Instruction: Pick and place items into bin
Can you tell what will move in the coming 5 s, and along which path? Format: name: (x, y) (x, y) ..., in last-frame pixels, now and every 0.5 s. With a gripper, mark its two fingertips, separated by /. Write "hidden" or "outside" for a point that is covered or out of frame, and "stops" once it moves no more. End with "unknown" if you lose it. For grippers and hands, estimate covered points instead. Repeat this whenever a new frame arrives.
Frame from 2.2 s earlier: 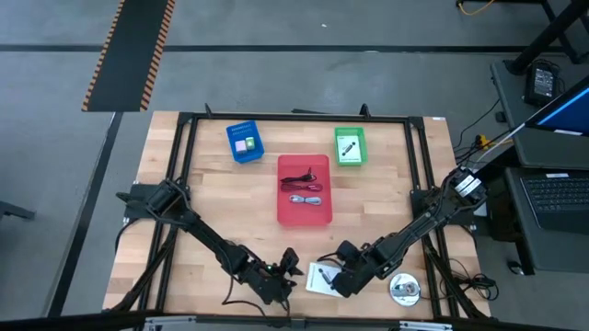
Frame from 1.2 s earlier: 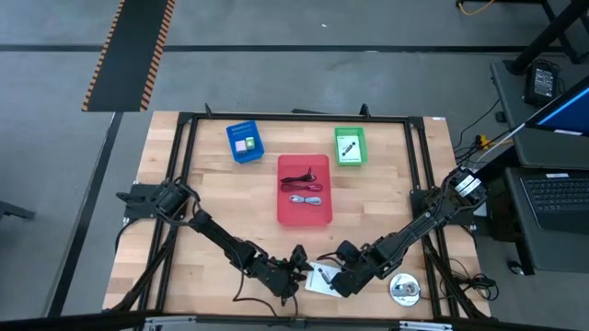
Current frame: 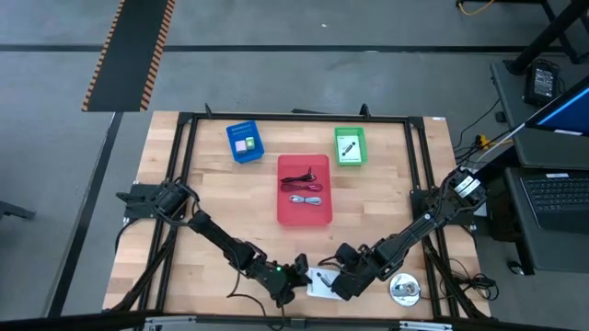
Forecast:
white product box: (327, 283) (326, 277) (323, 268) (316, 254) (307, 242) (304, 239) (307, 235) (307, 234) (306, 241) (306, 242) (311, 226)
robot's left gripper: (312, 282)/(312, 282) (312, 274)/(311, 275) (310, 274)/(309, 274) (303, 253)/(303, 254) (290, 244)/(289, 245) (286, 237)/(285, 238) (290, 230)/(289, 231) (291, 228)/(290, 229) (289, 235)/(288, 236) (290, 233)/(289, 234) (288, 221)/(285, 227)
robot's right gripper: (341, 274)/(341, 274) (345, 265)/(345, 265) (351, 259)/(351, 259) (346, 254)/(346, 254) (341, 246)/(341, 246) (331, 248)/(334, 239) (323, 238)/(326, 227) (325, 242)/(327, 234) (325, 242)/(327, 236) (324, 243)/(324, 242) (324, 241)/(324, 241)

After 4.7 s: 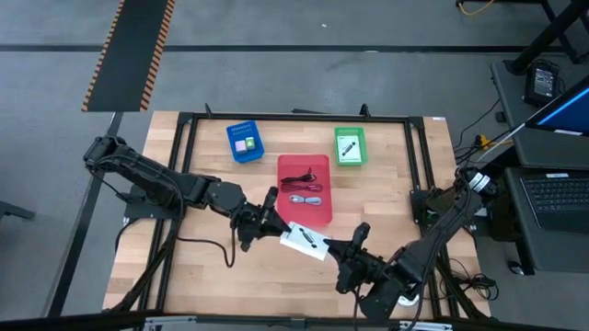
white product box: (306, 241) (315, 217) (325, 192) (334, 170) (342, 156) (349, 151) stops
robot's left gripper: (291, 231)/(289, 234) (280, 219)/(276, 225) (270, 204)/(269, 207) (276, 188)/(276, 188) (285, 172)/(285, 172) stops
robot's right gripper: (324, 242)/(324, 242) (326, 238)/(326, 238) (334, 200)/(334, 200) (348, 176)/(348, 176) (352, 160)/(352, 160) (366, 157)/(366, 157) (365, 148)/(365, 148) stops

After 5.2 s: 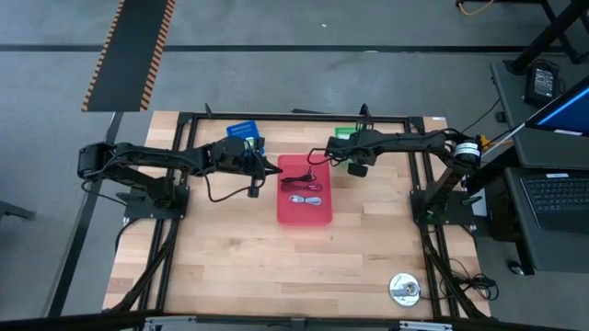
robot's left gripper: (283, 171)/(283, 172) (283, 171)/(283, 171) (283, 171)/(283, 172) (283, 171)/(283, 172) (283, 168)/(283, 168) (274, 163)/(274, 163) (250, 163)/(250, 163) (239, 164)/(239, 164) (239, 164)/(239, 164) (236, 160)/(236, 160) (233, 160)/(233, 160)
robot's right gripper: (362, 145)/(362, 145) (360, 145)/(361, 142) (359, 152)/(361, 144) (354, 153)/(356, 146) (352, 150)/(352, 150) (340, 173)/(340, 173) (321, 183)/(321, 183) (322, 180)/(322, 180) (334, 182)/(334, 182) (354, 181)/(354, 181) (360, 181)/(360, 181)

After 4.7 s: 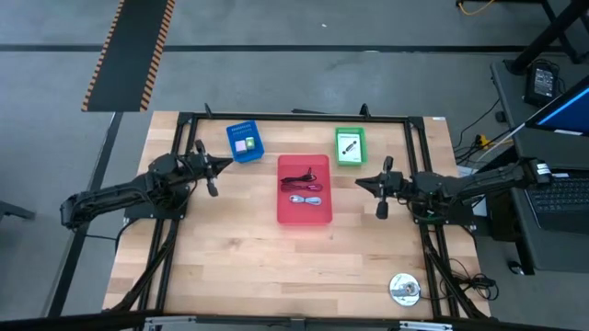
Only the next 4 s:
robot's right gripper: (356, 181)/(356, 181) (363, 181)/(363, 181) (363, 185)/(363, 185) (364, 184)/(364, 184) (363, 189)/(363, 189) (371, 200)/(371, 200) stops

